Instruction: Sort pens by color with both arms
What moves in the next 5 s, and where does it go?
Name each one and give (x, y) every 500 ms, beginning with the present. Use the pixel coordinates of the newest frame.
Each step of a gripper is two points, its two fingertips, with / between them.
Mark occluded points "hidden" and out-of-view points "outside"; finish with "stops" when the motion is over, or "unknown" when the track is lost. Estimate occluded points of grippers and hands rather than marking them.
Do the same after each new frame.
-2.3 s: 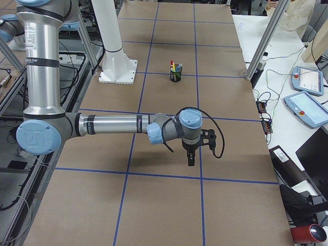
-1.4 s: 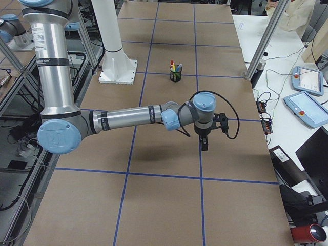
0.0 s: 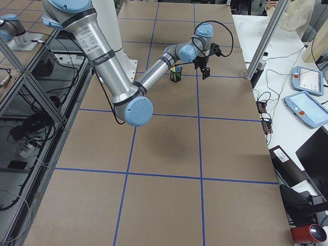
robot's right gripper: (196, 69)/(203, 78) (192, 59)/(198, 68) (186, 57)/(191, 65) (182, 57)/(188, 64) (182, 59)/(187, 65) (182, 62)/(186, 67) (180, 63)/(184, 69) (179, 62)/(184, 68) stops

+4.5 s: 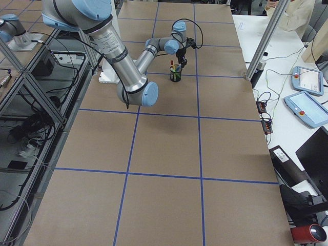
blue pen: (177, 71) (177, 71) (177, 70) (176, 69) (175, 68) (183, 65) (191, 62) (197, 68) (199, 77) (197, 80) (194, 83)
robot's left gripper: outside outside outside outside outside outside/(189, 0) (193, 8)/(190, 11) (188, 22)/(187, 24) (188, 29)/(187, 31) (188, 32)/(187, 35) (188, 32)/(187, 35)
robot's right gripper: (180, 63)/(183, 67) (180, 64)/(182, 67) (180, 65)/(182, 67) (180, 65)/(181, 67) (180, 62)/(181, 63) (186, 53)/(187, 55) (197, 51)/(197, 53) (206, 64)/(207, 66) (205, 74)/(206, 75) (199, 76)/(199, 78) (199, 75)/(199, 78)

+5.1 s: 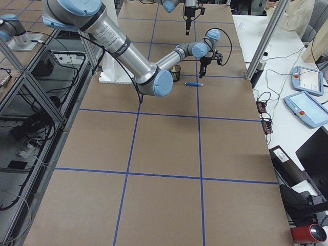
robot's left gripper: (187, 33)/(187, 36) (182, 39)/(181, 42) (179, 48)/(179, 51) (175, 52)/(178, 55) (173, 58)/(176, 60) (172, 61)/(175, 63) (169, 62)/(171, 64) stops
robot's right gripper: (200, 74)/(200, 78) (207, 69)/(210, 78) (211, 71)/(214, 80) stops

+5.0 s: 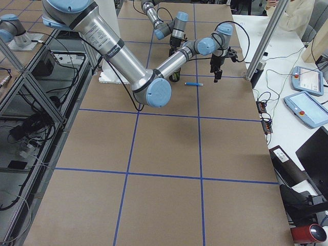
white marker with red cap: hidden hidden hidden hidden hidden (208, 59) (206, 66) (203, 73) (200, 76) (196, 79) (194, 81)
robot's left gripper: (169, 64)/(169, 64) (169, 61)/(169, 62) (175, 52)/(176, 52) (185, 42)/(185, 42) (198, 45)/(199, 45) (205, 52)/(206, 52) (201, 62)/(202, 63) (198, 67)/(198, 68) (196, 68)/(197, 69) (194, 67)/(196, 69) (203, 52)/(206, 54)
robot's right gripper: (211, 73)/(215, 82) (211, 73)/(215, 82) (211, 73)/(215, 82) (210, 72)/(213, 81) (205, 69)/(208, 79) (202, 68)/(205, 77) (201, 67)/(204, 77) (201, 67)/(204, 77) (201, 67)/(204, 76) (202, 65)/(204, 75) (200, 62)/(201, 72)

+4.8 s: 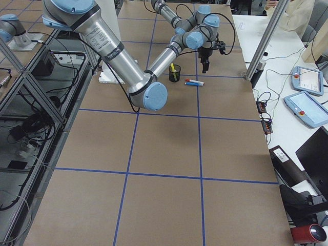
robot's left gripper: (199, 59)/(202, 61) (206, 43)/(208, 44) (208, 33)/(211, 33) (209, 30)/(212, 30) stops
robot's right gripper: (202, 63)/(204, 73) (196, 59)/(197, 69) (186, 53)/(189, 62) (180, 58)/(181, 67) (181, 60)/(181, 71) (183, 62)/(183, 73) (183, 63)/(182, 75) (181, 63)/(180, 74) (178, 65)/(176, 76) (175, 65)/(174, 74) (175, 66)/(175, 73)

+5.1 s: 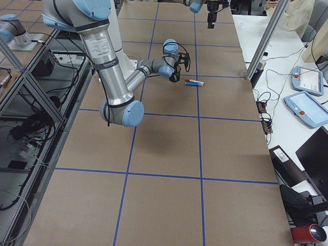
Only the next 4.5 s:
robot's right gripper: (176, 66)/(175, 73) (177, 67)/(176, 73) (175, 68)/(175, 74) (175, 69)/(174, 73) (175, 68)/(174, 72) (175, 68)/(175, 73) (175, 68)/(175, 72) (176, 69)/(176, 71) (178, 67)/(178, 69) (178, 63)/(178, 65)

